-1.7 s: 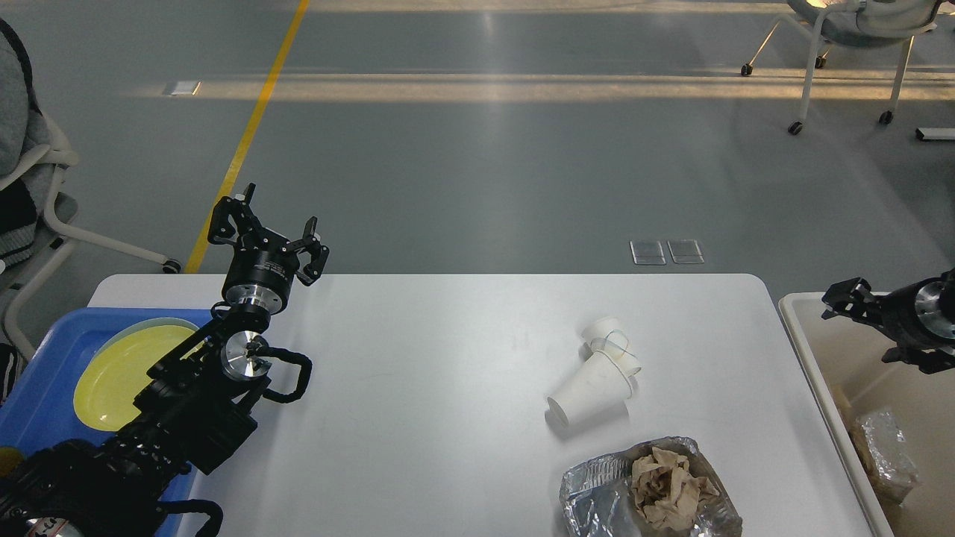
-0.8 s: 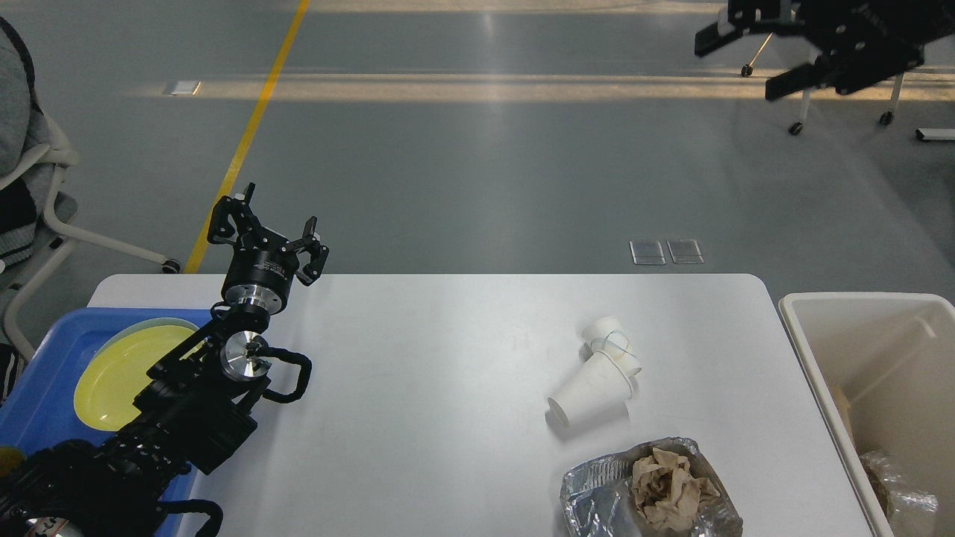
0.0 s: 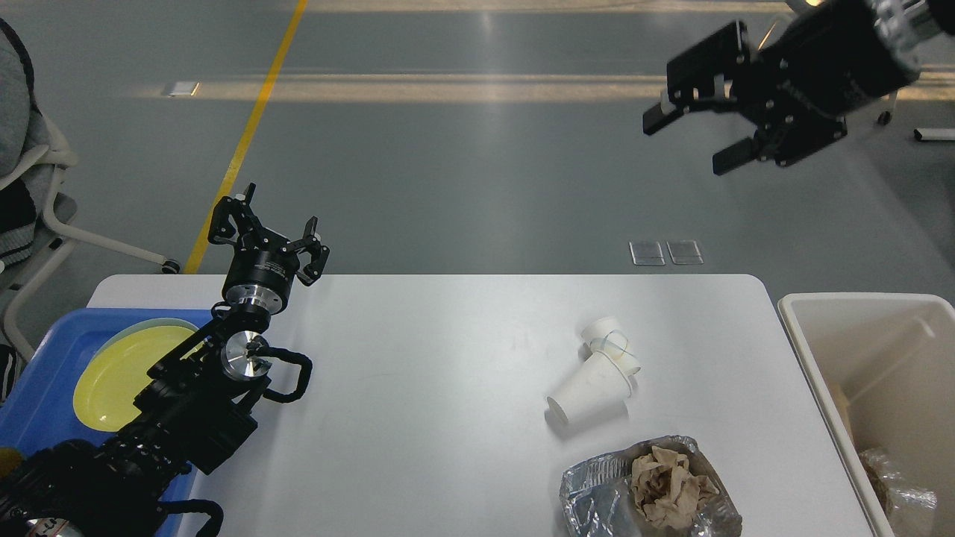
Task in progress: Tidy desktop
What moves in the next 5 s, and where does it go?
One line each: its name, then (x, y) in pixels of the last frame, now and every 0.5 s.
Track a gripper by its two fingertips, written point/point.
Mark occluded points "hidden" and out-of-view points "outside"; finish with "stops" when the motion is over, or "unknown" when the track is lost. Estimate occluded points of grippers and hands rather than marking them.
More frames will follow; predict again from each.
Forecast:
plain white paper cup: (589, 389) (589, 389) (589, 389) (589, 389) (588, 390) (585, 393) (572, 409) (568, 432) (568, 430) (571, 363) (615, 210)
aluminium foil tray: (651, 500) (651, 500) (651, 500) (651, 500) (651, 500) (651, 500) (651, 512) (651, 521) stops
crumpled brown paper: (671, 489) (671, 489) (671, 489) (671, 489) (671, 489) (671, 489) (675, 503) (678, 511) stops
robot's right gripper: (640, 158)/(701, 193) (628, 292)/(676, 334) (605, 324)/(638, 371) (606, 310)/(631, 357) (610, 323)/(638, 368) (601, 343)/(628, 388) (580, 369)/(605, 414) (579, 402)/(586, 415) (571, 396)/(571, 396) (543, 337)/(543, 337) (597, 141)/(597, 141)

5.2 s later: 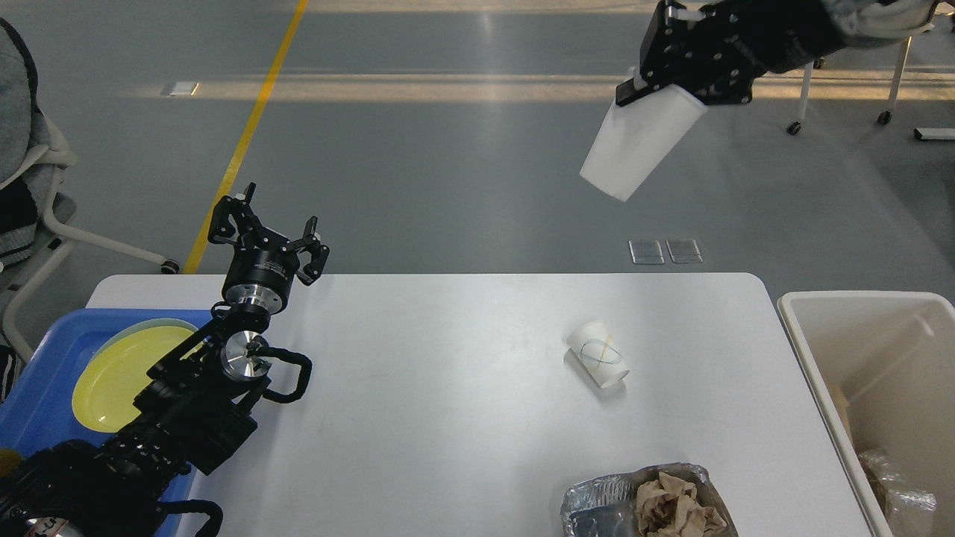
plain white paper cup: (640, 140) hidden (756, 121) (896, 301) (880, 361) (863, 422) stops
robot's right gripper: (613, 52)/(613, 52) outside (736, 97)/(736, 97) (884, 275)/(884, 275) (893, 323)/outside (879, 300)/outside (785, 239)/(859, 251) (681, 46)/(758, 71) (618, 24)/(695, 51) (619, 230)/(682, 242) (607, 277)/(662, 285)

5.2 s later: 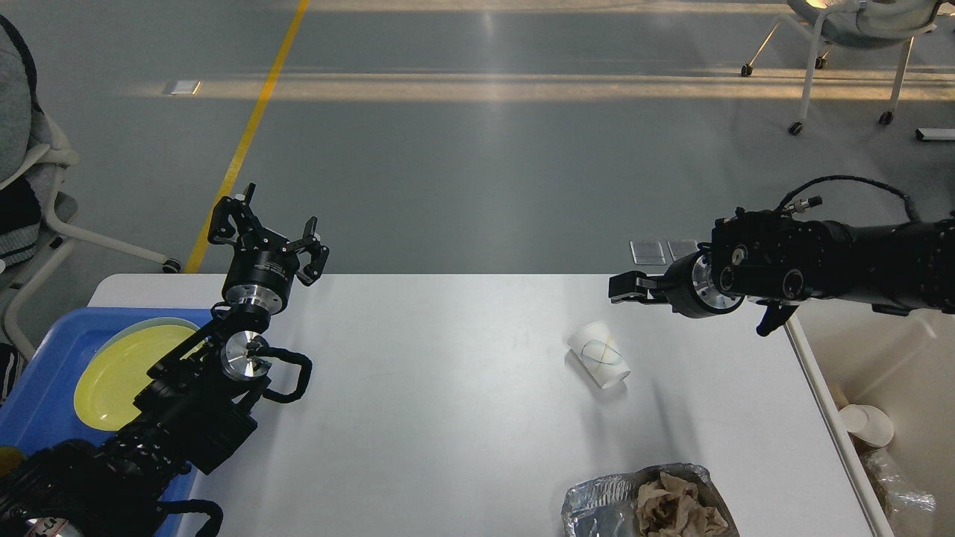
white paper cup with line pattern: (598, 357) (598, 357) (598, 357) (598, 357) (598, 357) (598, 356) (597, 355) (596, 358) (618, 299) (642, 233) hidden
robot's right gripper: (618, 295)/(673, 305) (624, 320)/(676, 330) (568, 304)/(616, 325) (556, 313)/(604, 331) (566, 316)/(616, 323) (571, 339)/(621, 335) (576, 366)/(619, 360) (582, 367)/(612, 364) (573, 361)/(602, 357) (625, 244)/(655, 245) (617, 1)/(653, 28)

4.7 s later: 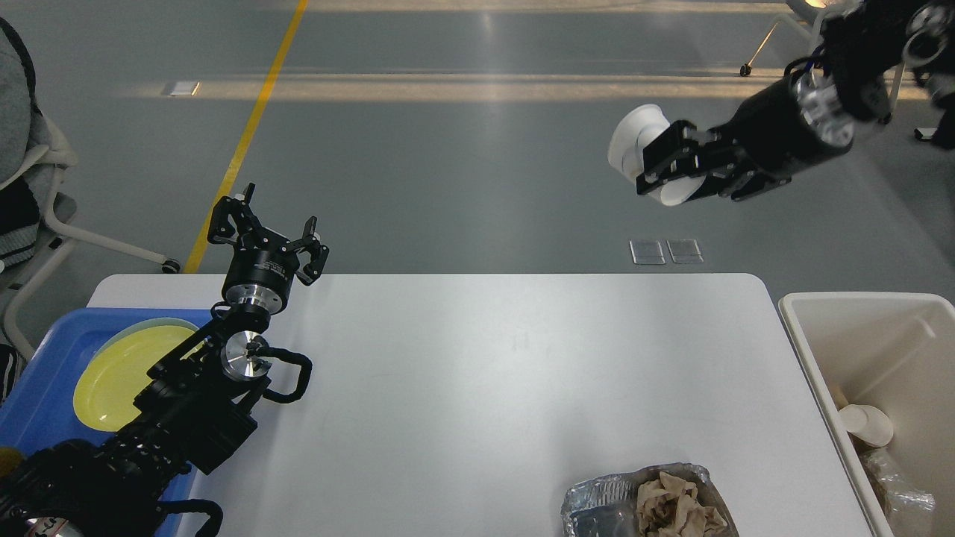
white paper cup with line pattern: (657, 155) hidden (803, 169) (900, 286) (889, 392) (865, 452) stops
robot's right gripper: (627, 173)/(660, 182) outside (781, 198)/(816, 215) (882, 314)/(946, 330) (871, 320)/(945, 332) (732, 224)/(797, 244) (623, 63)/(696, 103) (655, 197)/(724, 214) (682, 384)/(743, 386) (674, 467)/(730, 457) (690, 477)/(736, 468)

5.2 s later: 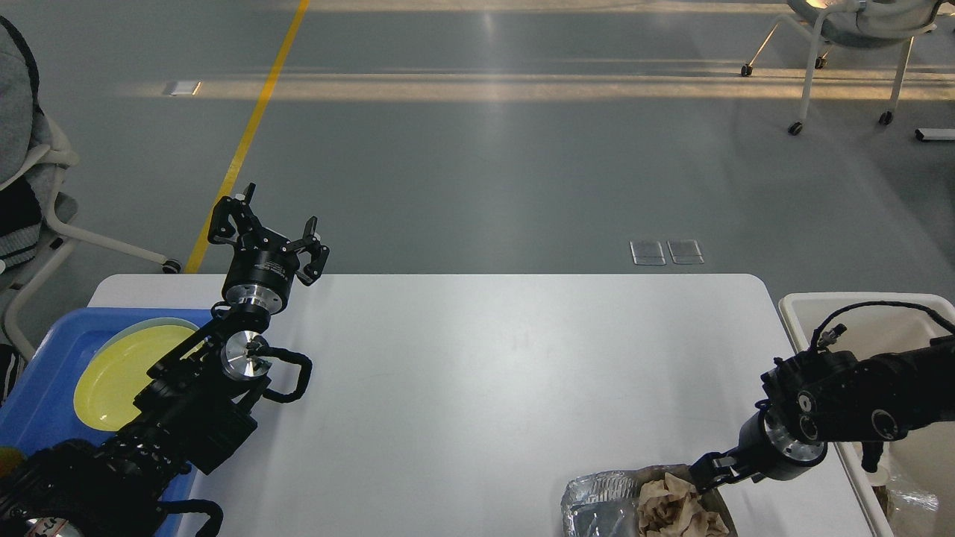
aluminium foil tray: (651, 522) (651, 520) (654, 514) (653, 452) (582, 222) (508, 143) (592, 171) (698, 264) (824, 352) (921, 363) (916, 405)
crumpled brown paper: (679, 512) (681, 513) (685, 507) (688, 439) (638, 211) (591, 161) (642, 194) (729, 285) (830, 367) (906, 377) (908, 424)
robot's right gripper: (696, 478)/(734, 471) (709, 489)/(709, 489) (705, 480)/(705, 480) (711, 415)/(711, 415) (641, 146)/(641, 146) (600, 79)/(600, 79) (692, 141)/(692, 141) (774, 268)/(774, 268) (916, 319)/(916, 319) outside outside

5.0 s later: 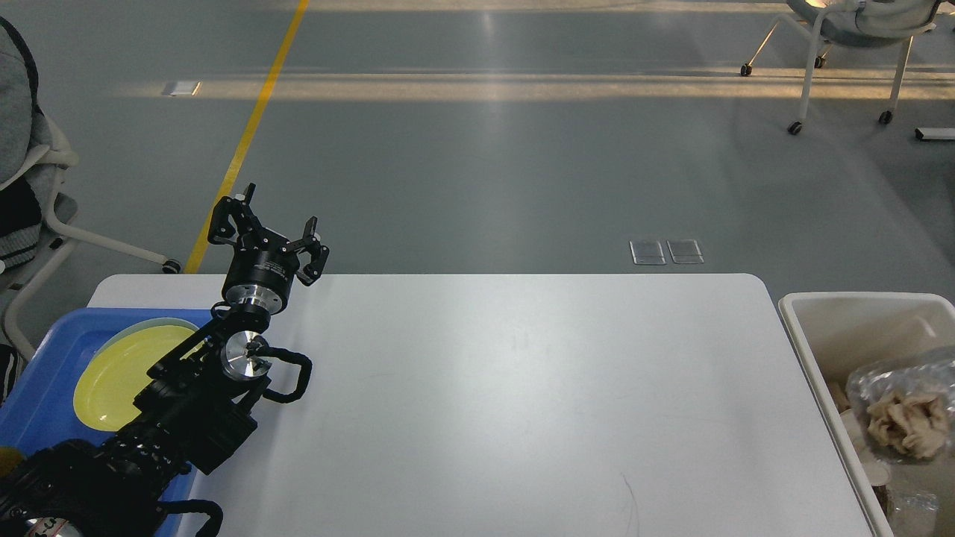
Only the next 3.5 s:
aluminium foil tray: (916, 404) (886, 432) (886, 434) (886, 434) (886, 434) (886, 434) (886, 434) hidden
crumpled brown paper: (909, 424) (862, 444) (862, 446) (862, 446) (862, 446) (862, 446) (862, 446) hidden
robot's right gripper: outside (871, 286)/(947, 298) (684, 151)/(753, 181) outside outside/(631, 9) outside/(561, 47) (584, 36)/(574, 102) (648, 71)/(610, 125)

